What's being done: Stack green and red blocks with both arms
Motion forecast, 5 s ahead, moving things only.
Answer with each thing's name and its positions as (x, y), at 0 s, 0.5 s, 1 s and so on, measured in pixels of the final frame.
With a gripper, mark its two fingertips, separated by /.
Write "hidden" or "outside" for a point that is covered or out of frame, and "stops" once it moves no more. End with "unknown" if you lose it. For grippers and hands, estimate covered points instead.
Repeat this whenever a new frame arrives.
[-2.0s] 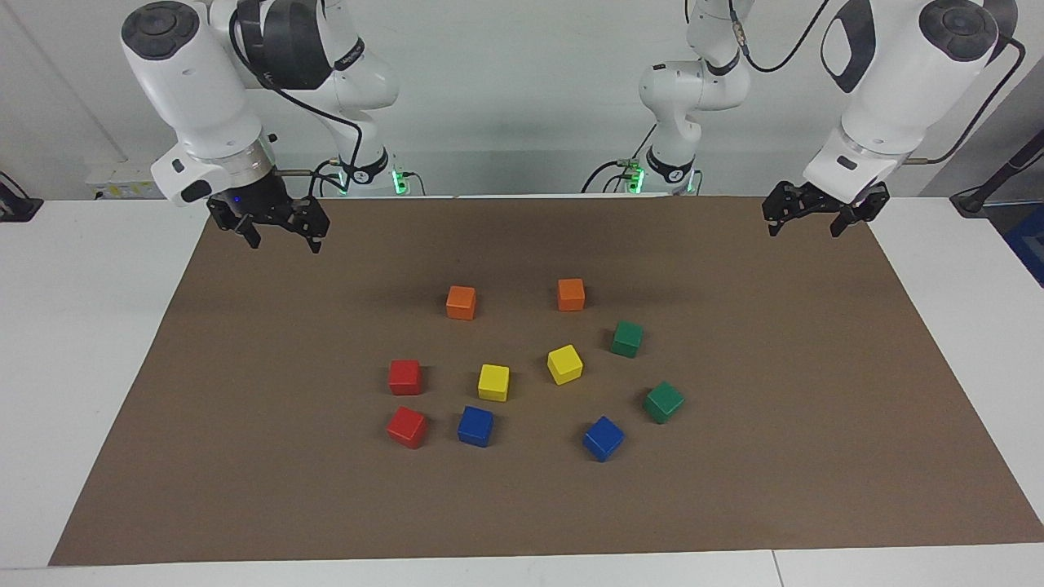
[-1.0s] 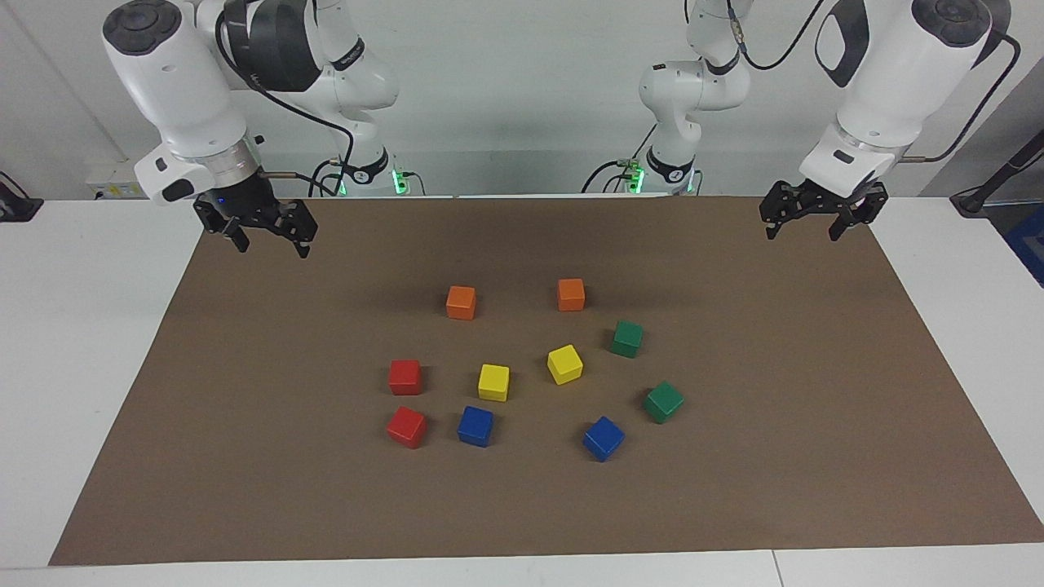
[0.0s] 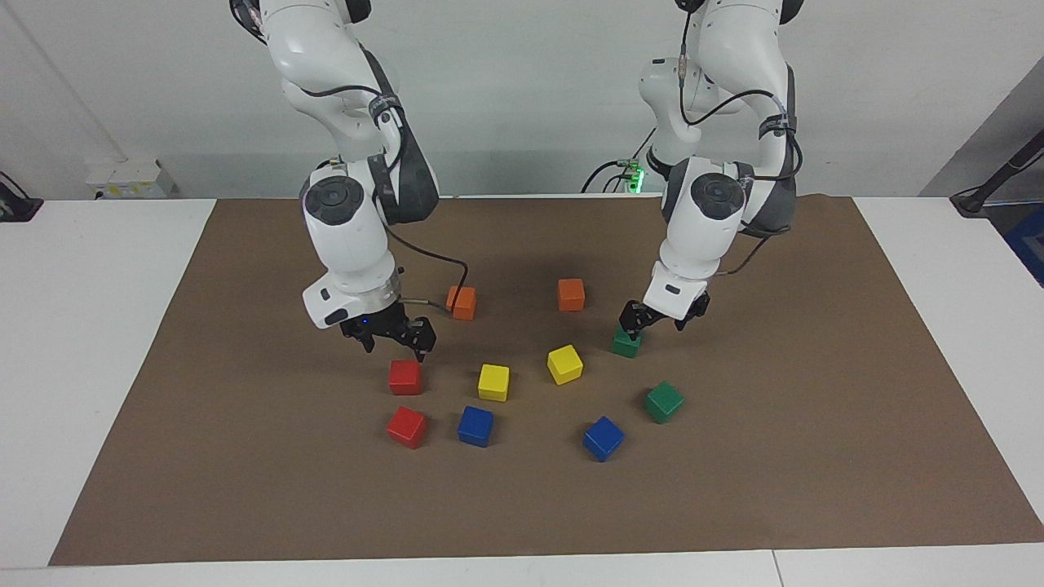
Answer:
red block: (405, 377) (405, 377) (405, 377) (405, 380) (395, 379) (274, 362) (281, 369) stops
green block: (626, 339) (626, 339) (626, 339) (626, 339) (639, 341) (791, 330) (820, 339) (805, 352) (796, 355) stops
robot's left gripper: (635, 341)/(677, 330) (613, 353)/(653, 343) (603, 348)/(643, 339) (607, 348)/(639, 341) (634, 347)/(657, 339) (787, 328)/(813, 324) (802, 340)/(827, 337) (788, 354)/(811, 350) (781, 356)/(804, 352) (807, 351)/(851, 342) (728, 370)/(762, 344)
robot's right gripper: (373, 352)/(420, 361) (381, 374)/(427, 380) (382, 379)/(426, 383) (391, 383)/(418, 386) (364, 379)/(391, 381) (258, 368)/(287, 367) (264, 372)/(294, 371) (255, 367)/(306, 365) (331, 371)/(381, 382) (376, 409)/(420, 429) (388, 428)/(431, 447)

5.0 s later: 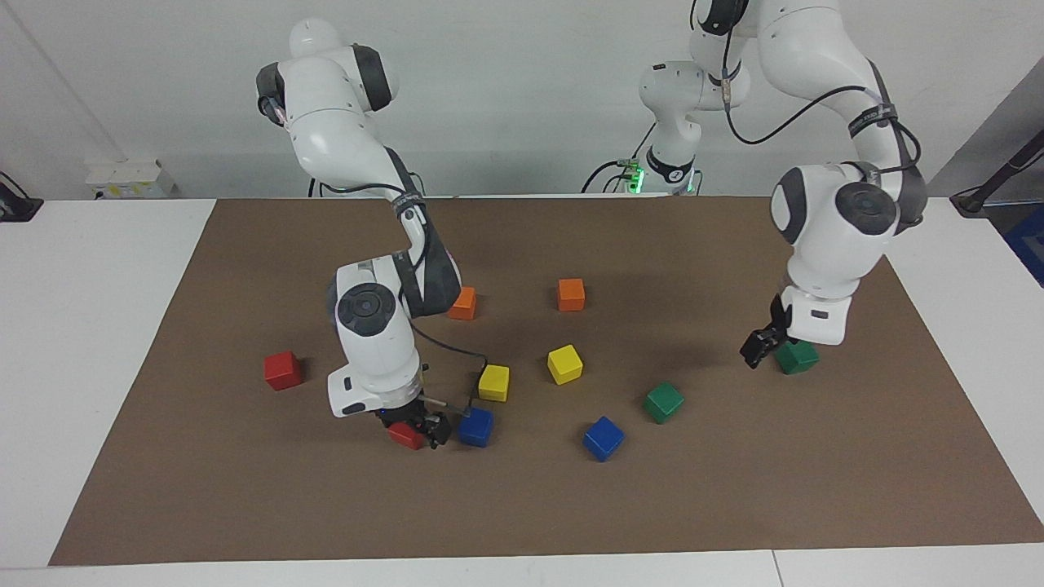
red block: (408, 430) (411, 432) (407, 428) (370, 405) (299, 370) (270, 358) stops
green block: (662, 401) (662, 401) (662, 401) (662, 401) (662, 403) (713, 387) (803, 357) (828, 351) (820, 349) (815, 346) (809, 346)
robot's left gripper: (725, 372)/(759, 346) (689, 414)/(718, 385) (666, 427)/(694, 395) (665, 428)/(693, 397) (657, 421)/(675, 403) (724, 386)/(747, 373) (805, 361)/(832, 356) (812, 362)/(837, 359) (804, 359)/(828, 356) (800, 353)/(824, 350) (786, 353)/(827, 348)
robot's right gripper: (388, 429)/(431, 448) (400, 439)/(427, 451) (400, 438)/(425, 449) (336, 402)/(367, 406) (261, 370)/(293, 365) (255, 373)/(286, 368) (260, 374)/(291, 369) (264, 374)/(294, 368) (261, 374)/(292, 368) (245, 376)/(297, 366) (231, 350)/(287, 340)

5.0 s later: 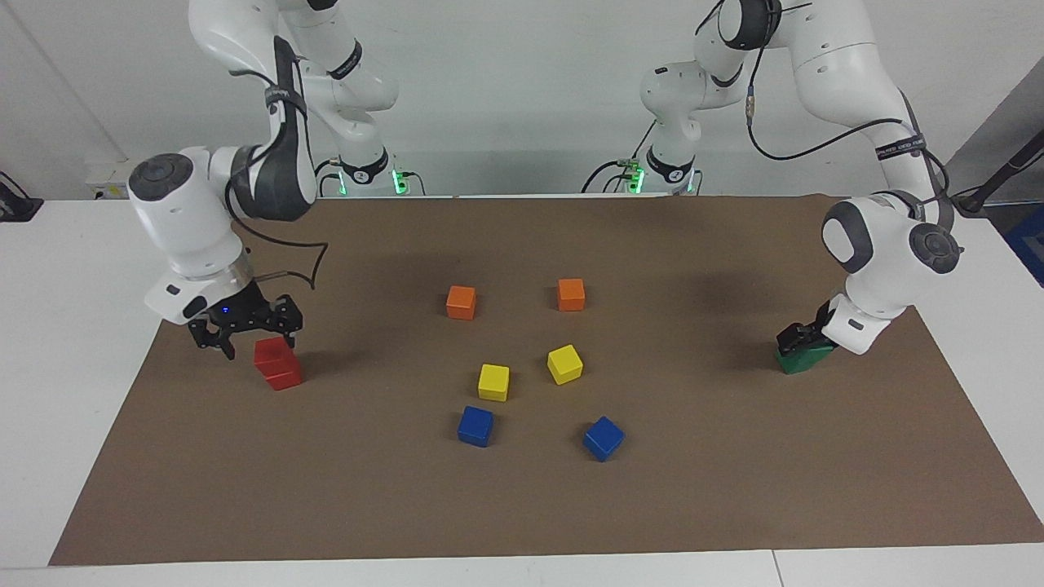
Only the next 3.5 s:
robot's left gripper: (787, 353)/(826, 348) (792, 351)/(835, 346) (813, 282)/(860, 277) (813, 231)/(863, 228) (809, 243)/(859, 241) (794, 238)/(847, 238) (772, 247)/(826, 247) (778, 250)/(831, 249)
robot's right gripper: (233, 357)/(288, 346) (230, 254)/(289, 249) (237, 232)/(296, 227) (243, 230)/(301, 228) (244, 235)/(302, 234) (245, 235)/(304, 234) (233, 237)/(292, 237) (232, 238)/(290, 238)

